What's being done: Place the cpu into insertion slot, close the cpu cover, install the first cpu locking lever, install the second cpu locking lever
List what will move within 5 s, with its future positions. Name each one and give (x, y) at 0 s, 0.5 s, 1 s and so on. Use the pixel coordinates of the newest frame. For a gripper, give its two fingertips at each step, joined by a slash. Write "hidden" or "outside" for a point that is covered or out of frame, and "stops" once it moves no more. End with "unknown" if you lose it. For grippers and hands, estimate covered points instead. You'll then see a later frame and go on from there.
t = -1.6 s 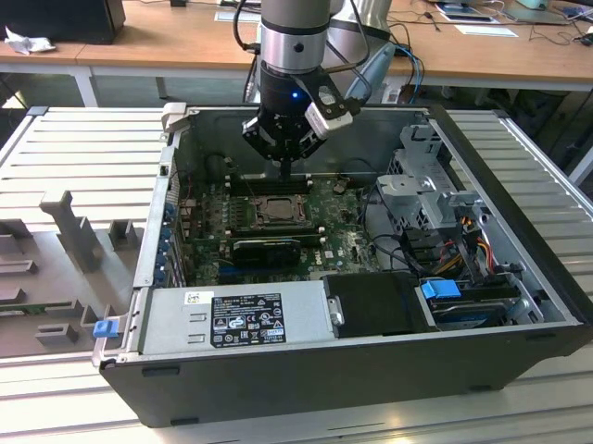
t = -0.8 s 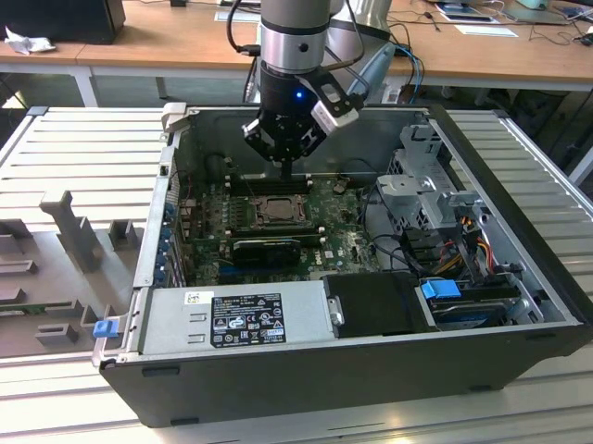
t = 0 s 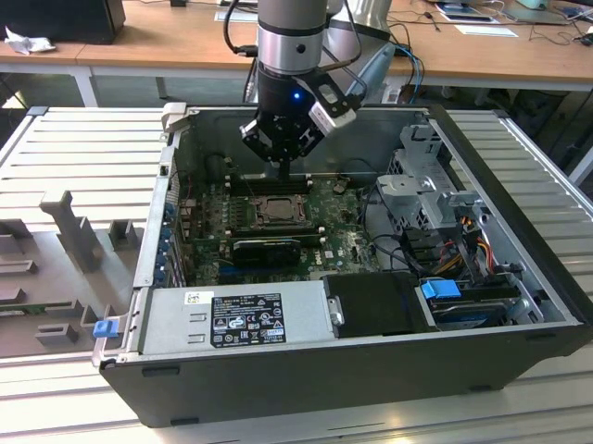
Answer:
gripper: (283, 180)/(282, 180) (283, 181)/(282, 181) (281, 183)/(281, 183) (279, 183)/(279, 183) (277, 183)/(276, 183) (275, 183)/(275, 183) (272, 183)/(272, 183) (269, 184)/(269, 184) (261, 185)/(261, 185) (247, 186)/(247, 186) (234, 183)/(234, 183)

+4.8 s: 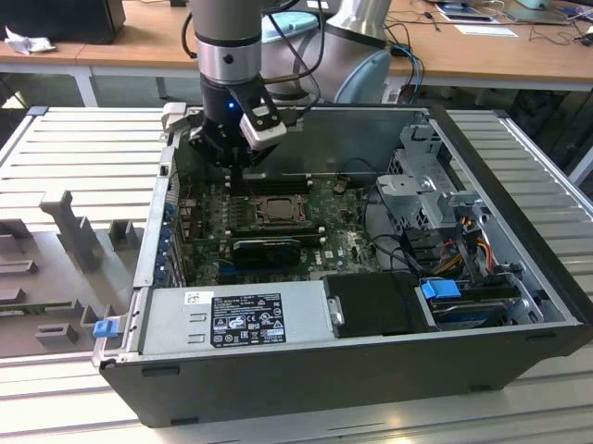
metal cpu locking lever: (246, 182) (246, 182) (247, 182) (248, 181) (257, 183) (265, 185) (274, 187) stops
gripper: (237, 185)/(237, 185) (234, 181)/(233, 181) (233, 178)/(233, 178) (237, 177)/(237, 177) (251, 177)/(251, 177) (267, 177)/(266, 177) (270, 173)/(269, 173) (269, 173)/(269, 173) (273, 178)/(272, 178) (274, 180)/(274, 180) (277, 182)/(277, 182)

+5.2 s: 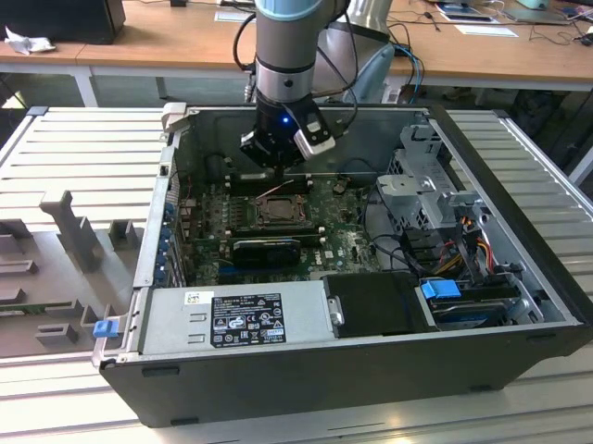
gripper: (279, 182)/(278, 182) (283, 185)/(283, 185) (284, 187)/(284, 187) (287, 190)/(287, 190) stops

